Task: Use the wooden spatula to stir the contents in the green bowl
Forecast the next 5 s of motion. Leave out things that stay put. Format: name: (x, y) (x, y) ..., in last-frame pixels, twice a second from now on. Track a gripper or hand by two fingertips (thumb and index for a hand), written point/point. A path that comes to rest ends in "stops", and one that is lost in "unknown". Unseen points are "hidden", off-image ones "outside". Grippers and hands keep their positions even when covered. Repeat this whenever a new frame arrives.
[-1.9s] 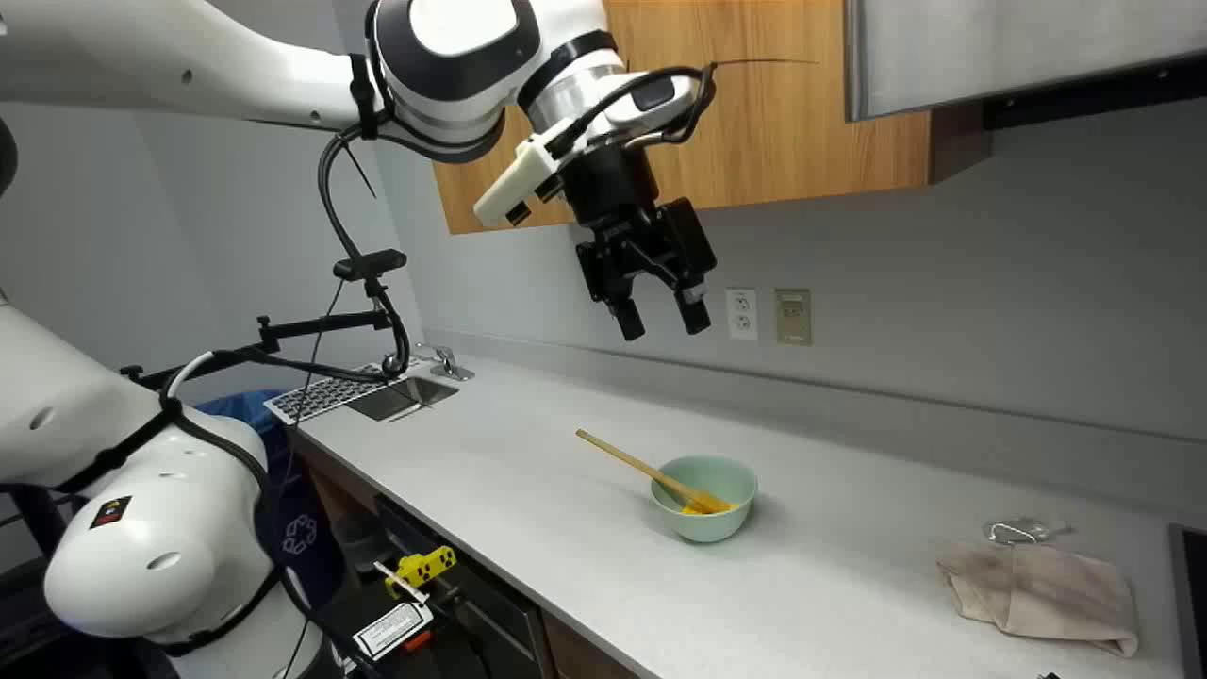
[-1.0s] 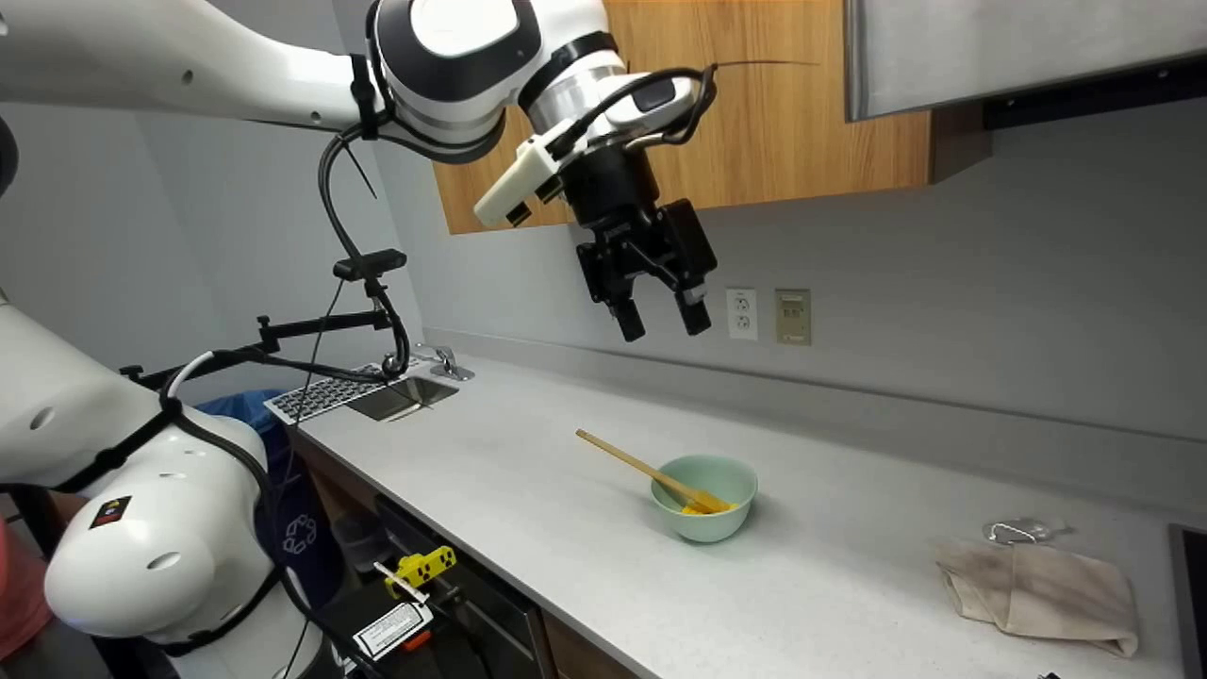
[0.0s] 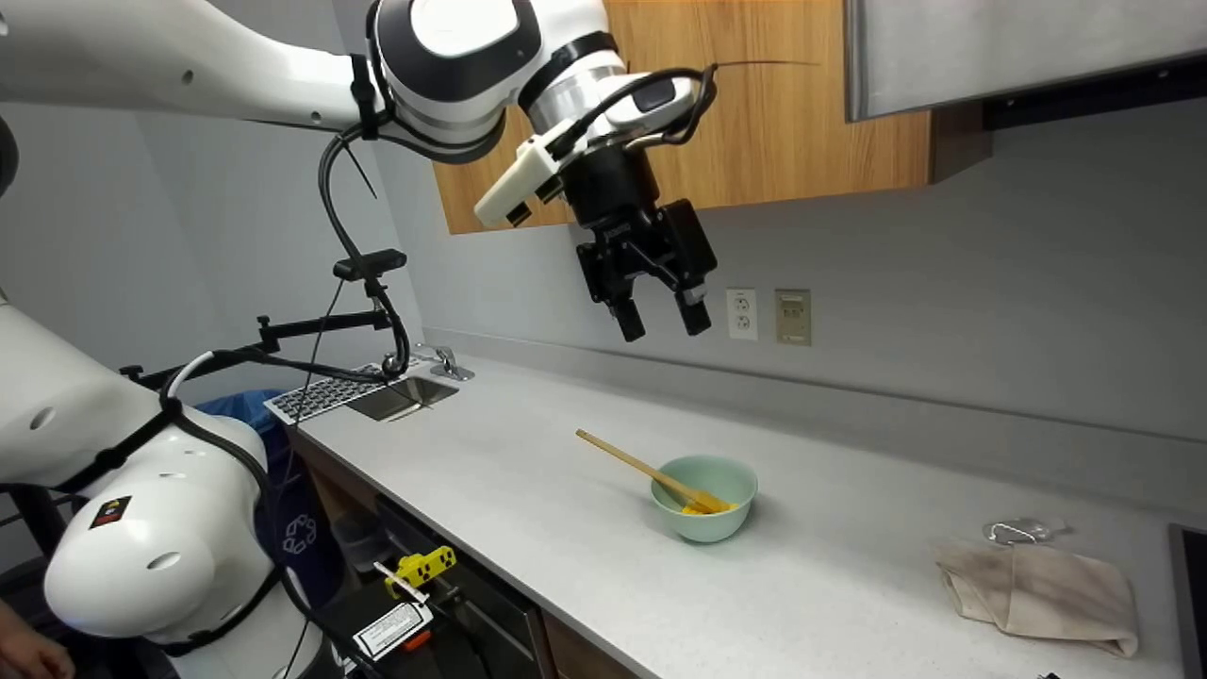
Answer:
human hand: (64, 654)/(60, 675) (79, 649)/(75, 672) (87, 643)/(83, 667) (84, 637)/(82, 660) (81, 631)/(81, 653) outside outside (74, 511)/(89, 522) (71, 502)/(89, 512) (76, 512)/(91, 525) (86, 536)/(97, 553)
gripper: (700, 331)/(641, 339) (700, 331)/(641, 339) (687, 341)/(629, 347) (633, 365)/(589, 361) (585, 377)/(553, 368) (574, 381)/(544, 370) (574, 393)/(548, 379) (586, 421)/(580, 396) (593, 435)/(599, 407) (580, 441)/(589, 412) (577, 447)/(595, 415)

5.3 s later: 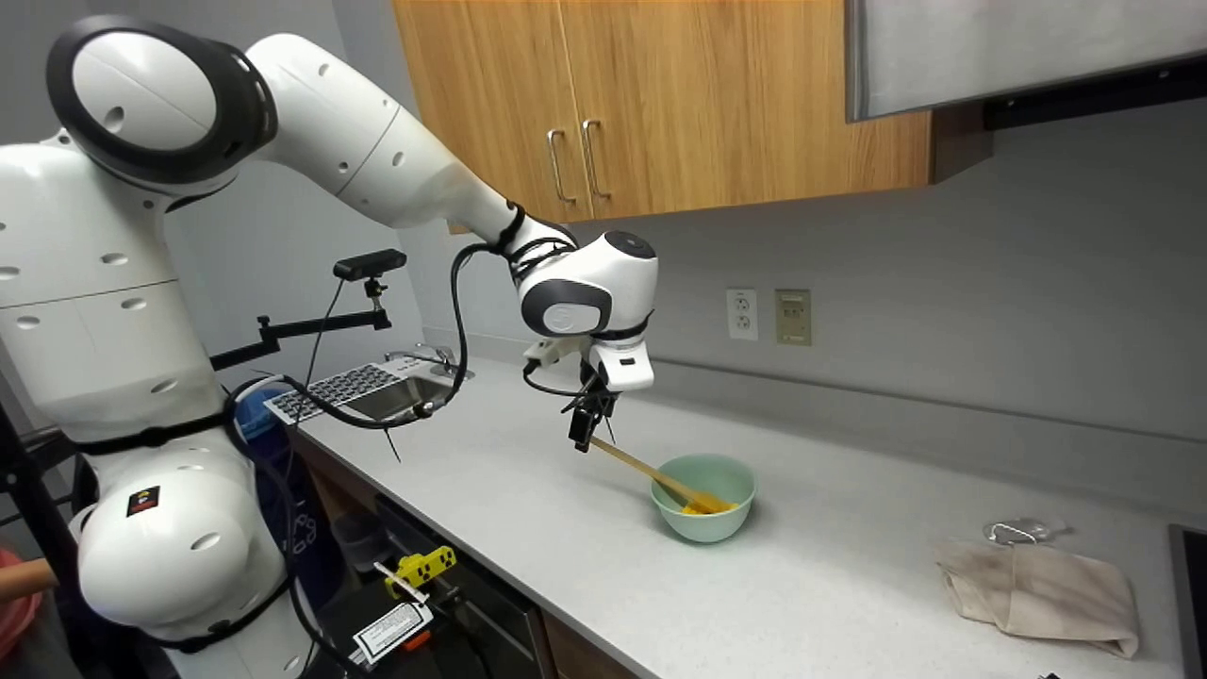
wooden spatula: (660, 477) (660, 477) (658, 476) (659, 474) (663, 466) (665, 454) (658, 441) (663, 447) stops
human hand: (91, 549)/(102, 566) (91, 554)/(103, 571) (92, 556)/(104, 573) (87, 540)/(100, 557) (73, 522)/(90, 539) (54, 523)/(75, 540) (42, 538)/(64, 555) (43, 535)/(65, 552) (44, 532)/(66, 549) (48, 544)/(68, 561) (54, 575)/(73, 592)
gripper: (582, 450)/(604, 418) (586, 459)/(610, 429) (593, 462)/(605, 447) (598, 458)/(601, 455) (606, 445)/(608, 442) (608, 428)/(610, 425) (605, 411)/(608, 407) (600, 430)/(603, 427) (616, 449)/(618, 446) (612, 420)/(614, 416) (599, 427)/(601, 423)

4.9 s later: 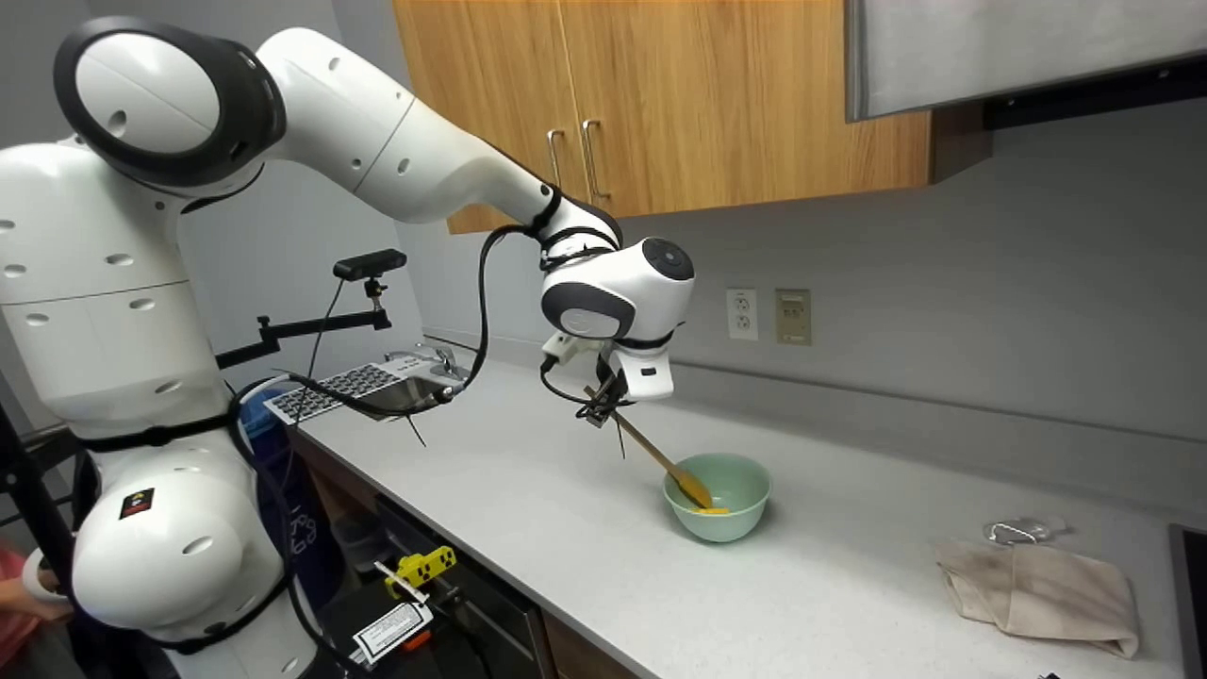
wooden spatula: (656, 453) (675, 450) (693, 447) (676, 441) (671, 449) (694, 454) (705, 445) (711, 432) (699, 438) (683, 450) (692, 447)
green bowl: (717, 496) (726, 495) (734, 494) (737, 490) (739, 488) (756, 488) stops
yellow food pieces: (711, 509) (723, 507) (734, 504) (739, 502) (744, 502) (765, 500) stops
human hand: (55, 579)/(74, 596) (51, 551)/(71, 568) (48, 522)/(68, 539) (50, 540)/(71, 557) (52, 540)/(73, 559) (53, 533)/(74, 551) (55, 525)/(76, 542) (58, 518)/(78, 535) (56, 522)/(77, 540) (58, 532)/(78, 551) (79, 536)/(92, 555)
gripper: (599, 423)/(602, 420) (608, 444)/(610, 441) (636, 426)/(638, 422) (621, 410)/(623, 407) (622, 425)/(624, 422) (652, 434)/(654, 430) (663, 426)/(665, 422) (663, 408)/(664, 404) (650, 421)/(651, 417) (623, 427)/(625, 423) (639, 423)/(641, 420)

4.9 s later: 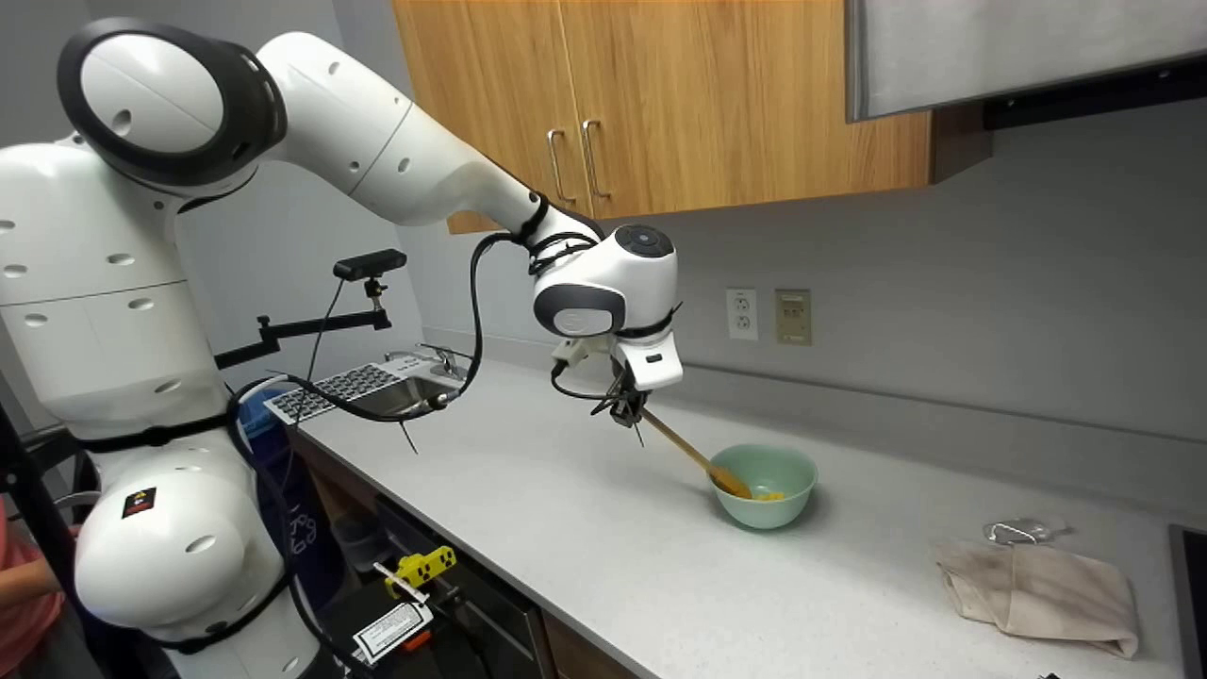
wooden spatula: (686, 447) (708, 447) (710, 438) (715, 435) (722, 437) (729, 439) (715, 443) (702, 443) (739, 445) (730, 449) (705, 446)
human hand: (79, 539)/(92, 558) (77, 527)/(92, 546) (68, 516)/(86, 533) (61, 515)/(81, 532) (56, 520)/(77, 538) (51, 526)/(74, 545) (58, 526)/(79, 545) (60, 528)/(81, 547) (58, 521)/(79, 539) stops
gripper: (633, 424)/(634, 420) (661, 426)/(662, 422) (666, 421)/(668, 417) (650, 425)/(651, 421) (657, 437)/(658, 433) (683, 425)/(683, 421) (671, 429)/(672, 425) (663, 437)/(663, 433) (690, 435)/(691, 431) (685, 437)/(686, 434) (657, 439)/(658, 435)

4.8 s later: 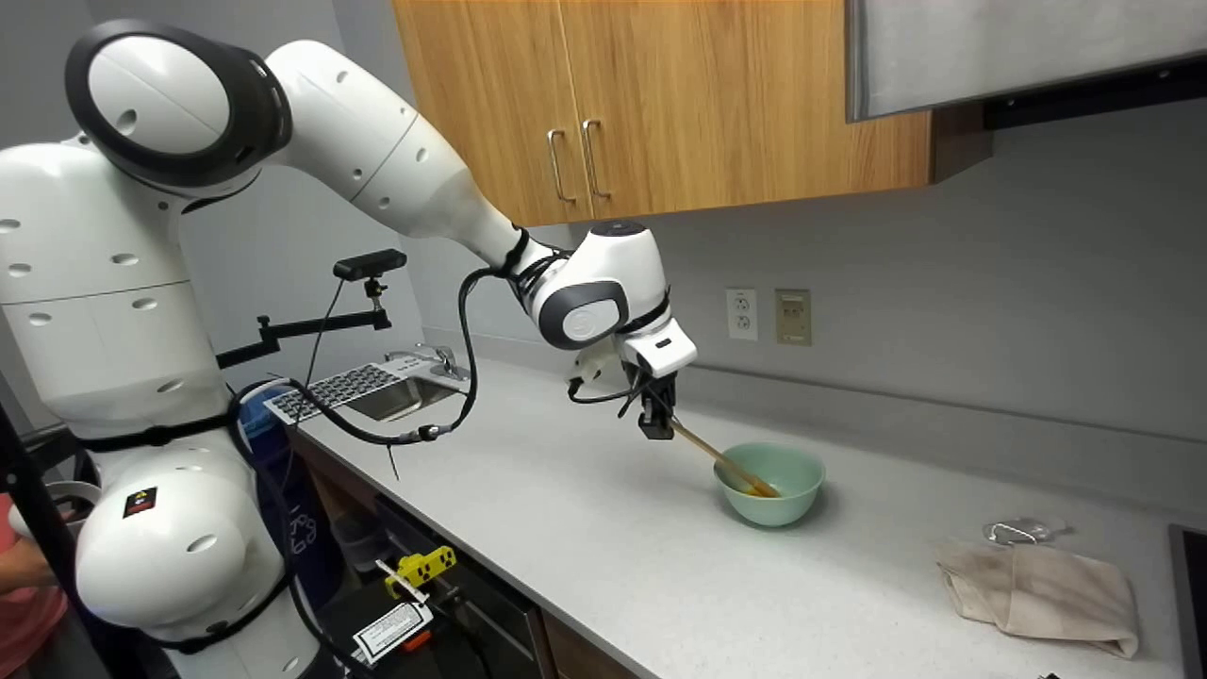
wooden spatula: (713, 451) (693, 438) (705, 436) (714, 444) (734, 451) (743, 453) (719, 448) (722, 451) (729, 460) (741, 464) (741, 464)
yellow food pieces: (760, 492) (749, 489) (750, 484) (756, 486) (773, 491) (788, 493) stops
human hand: (53, 524)/(74, 543) (48, 517)/(70, 536) (52, 527)/(73, 546) (61, 535)/(80, 553) (66, 529)/(85, 548) (63, 520)/(83, 538) (53, 520)/(75, 537) (44, 514)/(66, 531) (39, 506)/(68, 515) (38, 502)/(83, 487) outside
gripper: (667, 441)/(667, 438) (653, 429)/(655, 425) (651, 415)/(653, 411) (652, 424)/(653, 420) (680, 442)/(681, 438) (683, 442)/(684, 438) (638, 415)/(639, 411) (638, 408)/(640, 404) (636, 402)/(641, 390) (630, 405)/(642, 371) (625, 403)/(634, 362)

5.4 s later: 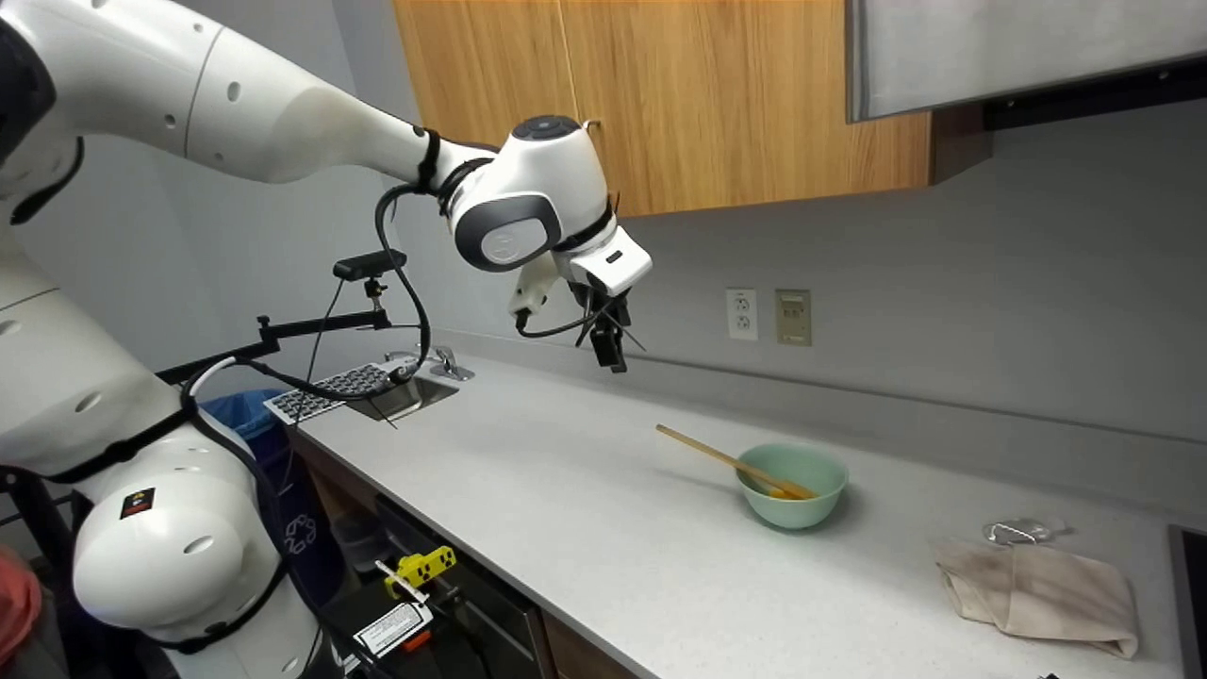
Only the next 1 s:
gripper: (621, 371)/(625, 329) (619, 339)/(619, 296) (618, 328)/(616, 284)

